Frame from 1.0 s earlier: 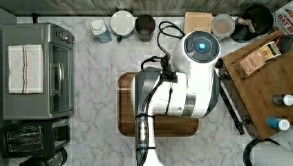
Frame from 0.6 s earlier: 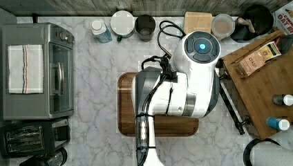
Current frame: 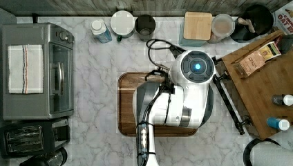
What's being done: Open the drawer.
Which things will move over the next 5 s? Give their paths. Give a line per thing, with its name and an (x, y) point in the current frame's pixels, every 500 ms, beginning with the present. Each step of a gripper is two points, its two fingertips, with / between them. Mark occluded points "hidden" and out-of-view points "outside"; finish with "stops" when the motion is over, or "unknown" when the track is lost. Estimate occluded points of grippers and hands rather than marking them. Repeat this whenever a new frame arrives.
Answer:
wooden drawer with black handle: (266, 86) (266, 86) (266, 86) (266, 86) (266, 86) (266, 86) (266, 86) (261, 89) (250, 94) (239, 99) (232, 102)
gripper: (187, 85)/(167, 76) (194, 92)/(173, 91) (216, 95)/(196, 101) (240, 103)/(218, 107) (242, 105)/(221, 111) (235, 104)/(216, 109) (232, 104)/(214, 110) (229, 106)/(211, 112) (223, 110)/(205, 114) (207, 118)/(189, 124) (198, 121)/(181, 127)

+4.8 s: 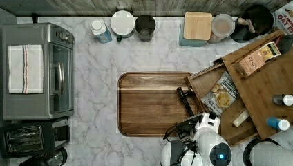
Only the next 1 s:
wooden drawer with black handle: (233, 102) (230, 103) (227, 105)
small bag of potato chips: (221, 94) (218, 96) (215, 97)
cream-colored wrapped bar: (243, 116) (240, 118) (237, 119)
gripper: (200, 121)/(183, 127) (195, 120)/(177, 126) (191, 120)/(173, 125)

